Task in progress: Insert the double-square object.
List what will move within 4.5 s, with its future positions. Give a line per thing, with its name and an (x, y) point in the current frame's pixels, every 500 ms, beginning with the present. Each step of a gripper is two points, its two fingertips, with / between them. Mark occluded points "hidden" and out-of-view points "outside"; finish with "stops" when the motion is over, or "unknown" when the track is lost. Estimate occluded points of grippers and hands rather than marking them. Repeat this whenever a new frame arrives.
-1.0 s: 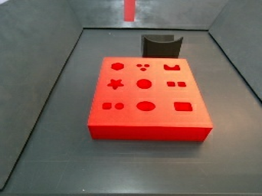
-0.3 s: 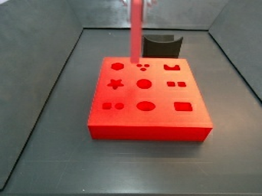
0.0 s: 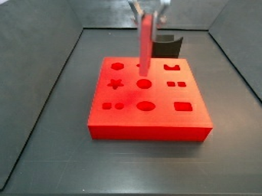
red double-square peg: (146, 44) (155, 59) (163, 53) (172, 51) (174, 51) (178, 54) (182, 57) (185, 60) (183, 63) (181, 67)
gripper: (156, 37)/(136, 35) (165, 55)/(148, 51) (172, 49)/(158, 44) (177, 48)/(166, 41) (177, 48)/(171, 40) (184, 57)/(179, 48) (185, 59)/(181, 49) (190, 59)/(185, 49) (187, 62)/(183, 52) (184, 66)/(180, 56)

